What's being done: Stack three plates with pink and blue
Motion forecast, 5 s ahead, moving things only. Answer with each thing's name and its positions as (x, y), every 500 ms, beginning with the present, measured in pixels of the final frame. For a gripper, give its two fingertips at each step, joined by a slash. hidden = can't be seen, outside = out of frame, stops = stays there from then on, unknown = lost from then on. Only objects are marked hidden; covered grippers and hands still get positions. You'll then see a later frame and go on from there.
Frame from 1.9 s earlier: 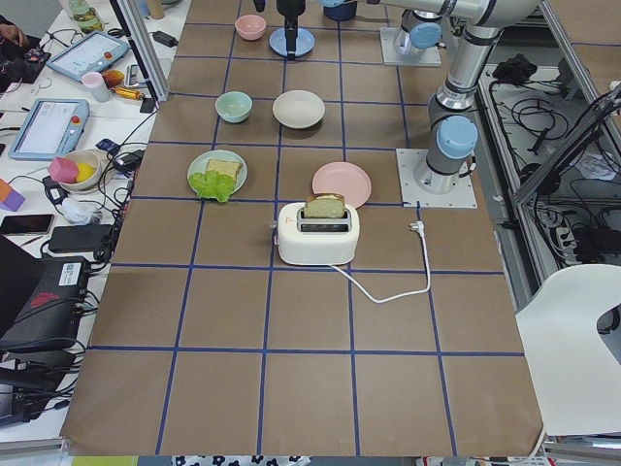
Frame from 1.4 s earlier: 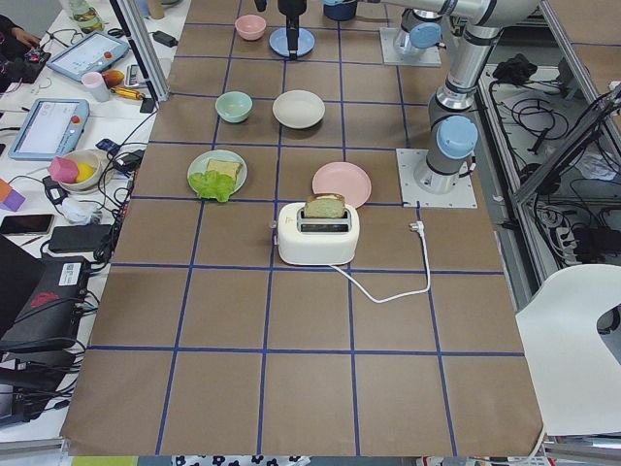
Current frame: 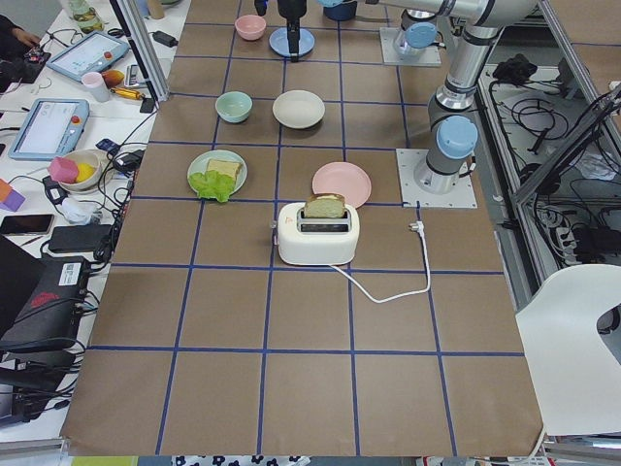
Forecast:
robot's left gripper: (295, 63)/(295, 44) (295, 64)/(294, 45) (296, 63)/(295, 45) (298, 63)/(297, 44) (306, 74)/(305, 56) (319, 109)/(318, 92) (330, 144)/(328, 128) (338, 165)/(336, 149) (341, 170)/(340, 155) (340, 168)/(340, 165) (334, 164)/(334, 162)
robot's right gripper: outside outside (284, 17)/(287, 5) (290, 26)/(293, 14) (289, 29)/(293, 17) (290, 34)/(294, 23) (291, 37)/(295, 25) (294, 38)/(296, 33) (295, 36)/(295, 35) (296, 34)/(296, 34) (297, 31)/(297, 30)

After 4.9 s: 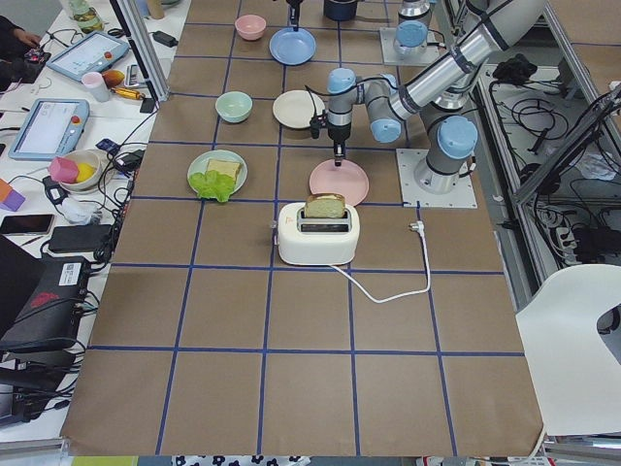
pink plate: (339, 183) (322, 155) (305, 127) (297, 110) stops
blue plate: (292, 46) (290, 38) (288, 31) (287, 27) (287, 27) (287, 30) (287, 39) (287, 48) (288, 60) (293, 79) (294, 87)
robot's left gripper: (338, 166)/(338, 164) (320, 148)/(319, 147) (301, 109)/(301, 108) (293, 84)/(292, 84) (295, 83)/(295, 82) (296, 85)/(295, 82) (294, 80)/(292, 67) (295, 80)/(295, 64) (292, 69)/(291, 51) stops
robot's right gripper: (297, 32)/(297, 31) (296, 25)/(296, 24) (293, 16)/(293, 16) (293, 14)/(293, 13) (293, 14)/(294, 14) (294, 14)/(294, 14) (294, 13)/(294, 12) (297, 22)/(297, 21) (297, 44)/(297, 43) (302, 65)/(303, 65) (299, 75)/(299, 75)

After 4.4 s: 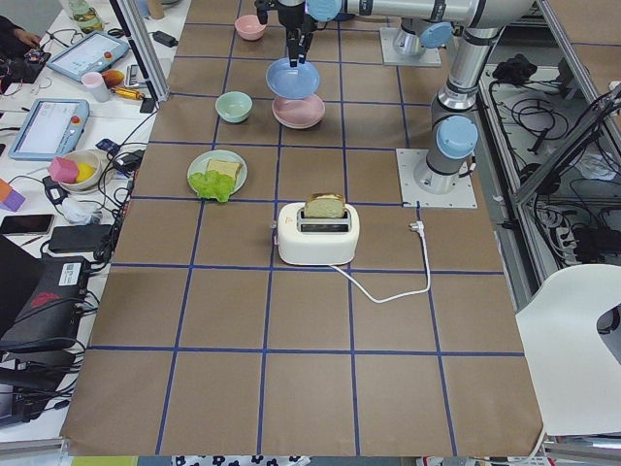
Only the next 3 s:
blue plate: (293, 79) (294, 86) (294, 93) (295, 101) (297, 104) stops
robot's right gripper: (302, 63)/(303, 63) (299, 75)/(300, 74) (299, 82)/(299, 82) (303, 87)/(304, 86) (302, 88)/(304, 85) (286, 71)/(291, 63) (277, 36)/(281, 24)

